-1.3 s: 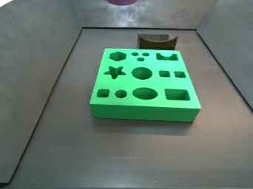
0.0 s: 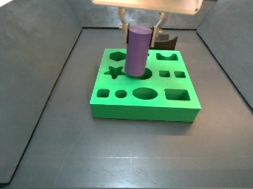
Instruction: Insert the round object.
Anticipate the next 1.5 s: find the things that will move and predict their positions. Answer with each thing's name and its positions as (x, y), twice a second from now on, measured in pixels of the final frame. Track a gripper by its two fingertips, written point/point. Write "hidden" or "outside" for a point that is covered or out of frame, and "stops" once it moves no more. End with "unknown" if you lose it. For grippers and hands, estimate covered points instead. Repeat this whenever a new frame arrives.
purple cylinder: (138, 51) (138, 53) (141, 53) (144, 59)
robot gripper: (127, 43)/(152, 47) (126, 46)/(152, 49) (130, 48)/(155, 50) (133, 54)/(158, 56)

